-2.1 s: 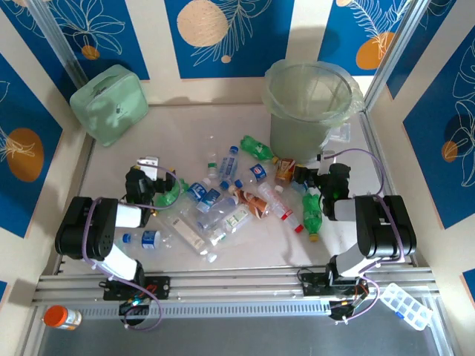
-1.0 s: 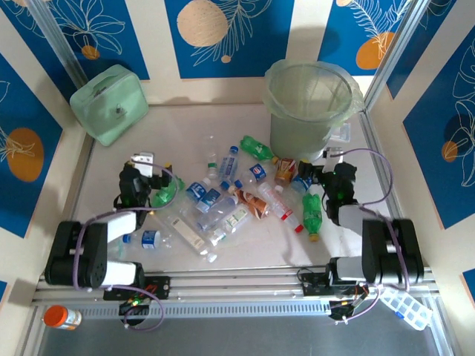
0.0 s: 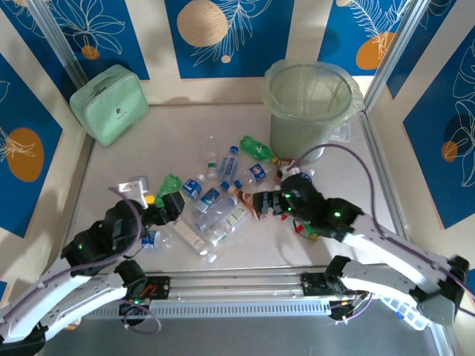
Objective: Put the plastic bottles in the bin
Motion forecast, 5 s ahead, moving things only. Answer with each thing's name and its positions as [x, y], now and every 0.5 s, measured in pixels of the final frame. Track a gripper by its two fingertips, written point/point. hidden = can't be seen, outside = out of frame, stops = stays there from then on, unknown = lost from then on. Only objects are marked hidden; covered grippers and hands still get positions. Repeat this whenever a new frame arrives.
brown-label plastic bottle: [250, 202] [250, 202] [250, 202] [250, 201] [251, 201] [250, 202] [248, 202] [253, 180] [266, 125] hidden hidden
clear bottle with white and green label: [231, 224] [231, 224] [231, 223] [233, 222] [235, 222] [234, 232] [233, 237] stops
robot's left gripper: [154, 196]/[180, 192] [166, 205]/[191, 206] [166, 206]/[190, 208] [168, 205]/[191, 208] stops
robot's right gripper: [258, 196]/[285, 192] [250, 212]/[267, 203] [250, 209]/[266, 201] [252, 206]/[268, 199] [249, 204]/[266, 195] [249, 208]/[266, 199] [250, 209]/[265, 201] [247, 210]/[258, 203] [247, 176]/[260, 168] [301, 91]/[316, 93] [305, 98]/[318, 102]

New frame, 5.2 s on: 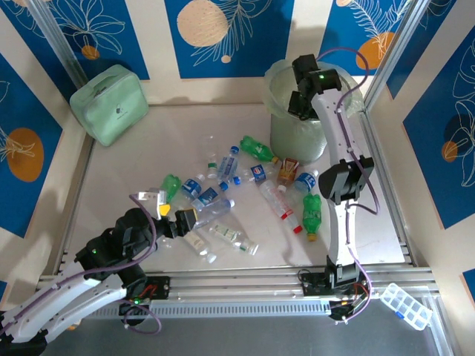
clear Pepsi bottle with blue cap: [148, 240] [148, 240] [148, 240] [148, 240] [148, 240] [147, 241] [146, 243] [146, 240] [145, 230] [181, 197] [209, 199]
robot's left gripper: [170, 206]/[193, 209] [169, 206]/[193, 208] [168, 207]/[192, 208] [141, 231]/[168, 218] [125, 243]/[144, 219] [138, 251]/[153, 228] [145, 252]/[156, 234] [147, 243]/[155, 231] [145, 229]/[153, 219] [189, 198]/[198, 199] [209, 198]/[218, 204]
robot's right gripper: [298, 113]/[311, 116] [293, 119]/[313, 121] [302, 92]/[325, 96] [242, 169]/[261, 162] [230, 198]/[246, 188] [230, 188]/[247, 179] [230, 187]/[248, 179] [232, 187]/[250, 179] [238, 183]/[256, 176] [253, 177]/[268, 175] [223, 203]/[233, 189]

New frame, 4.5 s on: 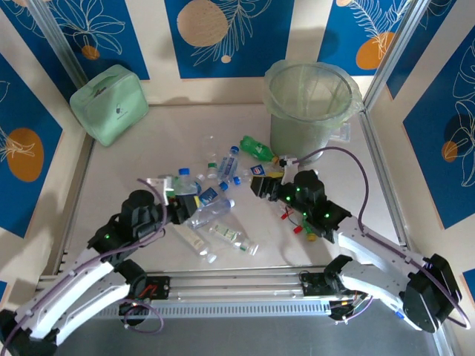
clear Pepsi bottle with blue cap: [181, 197] [209, 199] [218, 202] [225, 205] [228, 195] [267, 130] [308, 80] [303, 96] hidden hidden hidden
robot's left gripper: [188, 198]/[197, 198] [209, 198]/[217, 204] [227, 210]/[235, 218] [225, 201]/[234, 210] [213, 192]/[234, 210] [179, 197]/[201, 209] [165, 201]/[188, 206] [166, 202]/[189, 207] [164, 202]/[188, 206] [154, 203]/[180, 201] [151, 220]/[177, 209]
robot's right gripper: [253, 177]/[268, 175] [223, 203]/[233, 189] [222, 204]/[229, 192] [223, 197]/[227, 191] [221, 198]/[227, 191] [265, 109]/[279, 107] [309, 60]/[324, 63] [296, 107]/[309, 109] [289, 113]/[308, 116] [300, 81]/[322, 84] [254, 176]/[272, 172]

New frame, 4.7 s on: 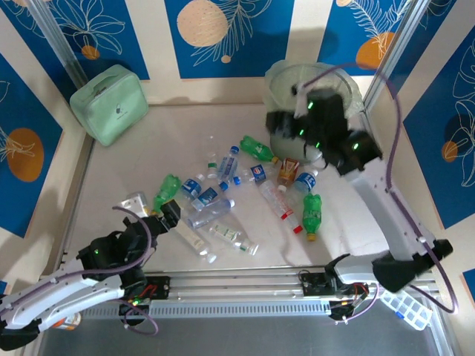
clear bottle with cream label: [189, 235] [190, 234] [191, 233] [186, 240] [186, 233] [196, 219] [213, 210] [215, 209] [218, 204] [236, 171] [273, 104]
robot's left gripper: [147, 209]/[173, 201] [155, 229]/[179, 215] [162, 232]/[179, 213] [167, 233]/[181, 220] [165, 221]/[176, 210] [188, 189]/[197, 186] [209, 180]/[212, 184] [213, 178]/[213, 184] [207, 175]/[207, 188] [167, 186]/[185, 183] [166, 199]/[187, 195]
robot's right gripper: [273, 115]/[295, 114] [253, 184]/[271, 180] [246, 184]/[263, 178] [246, 183]/[263, 177] [245, 183]/[263, 177] [233, 190]/[247, 182] [227, 203]/[232, 191] [220, 218]/[221, 206] [220, 215]/[221, 206] [229, 197]/[235, 190] [253, 133]/[267, 129]

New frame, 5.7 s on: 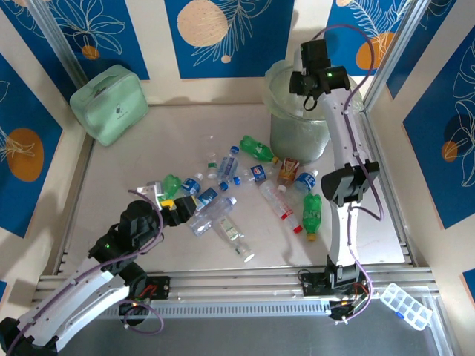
clear bottle with white and green label: [234, 237] [234, 237] [234, 237] [234, 237] [234, 237] [233, 237] [232, 237] [235, 236] [245, 220] [277, 145] [307, 75]
robot's right gripper: [297, 85]/[310, 86] [292, 115]/[308, 116] [295, 110]/[315, 111] [275, 101]/[298, 97] [244, 209]/[260, 198] [224, 236]/[242, 221] [223, 237]/[240, 226] [223, 235]/[235, 227] [235, 220]/[248, 213] [287, 118]/[304, 117] [306, 67]/[321, 70]

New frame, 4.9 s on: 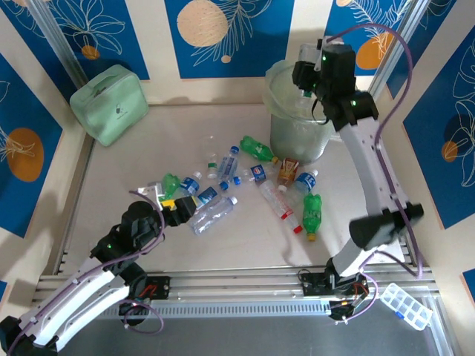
green bottle with yellow cap: [165, 194] [165, 194] [165, 194] [165, 194] [165, 194] [165, 194] [165, 194] [165, 194] [165, 193] [166, 191] [168, 169]
robot's left gripper: [174, 201]/[193, 197] [175, 201]/[194, 198] [176, 201]/[195, 198] [177, 202]/[195, 198] [175, 201]/[195, 198] [175, 200]/[195, 198] [166, 199]/[191, 192] [153, 182]/[177, 173] [153, 190]/[176, 180] [157, 190]/[171, 182] [154, 167]/[164, 162]
robot's right gripper: [302, 68]/[318, 70] [305, 75]/[318, 78] [301, 108]/[314, 109] [299, 118]/[317, 117] [296, 95]/[317, 96] [256, 155]/[276, 150] [247, 186]/[264, 181] [247, 183]/[264, 179] [248, 183]/[265, 179] [246, 183]/[263, 180] [243, 184]/[259, 181]

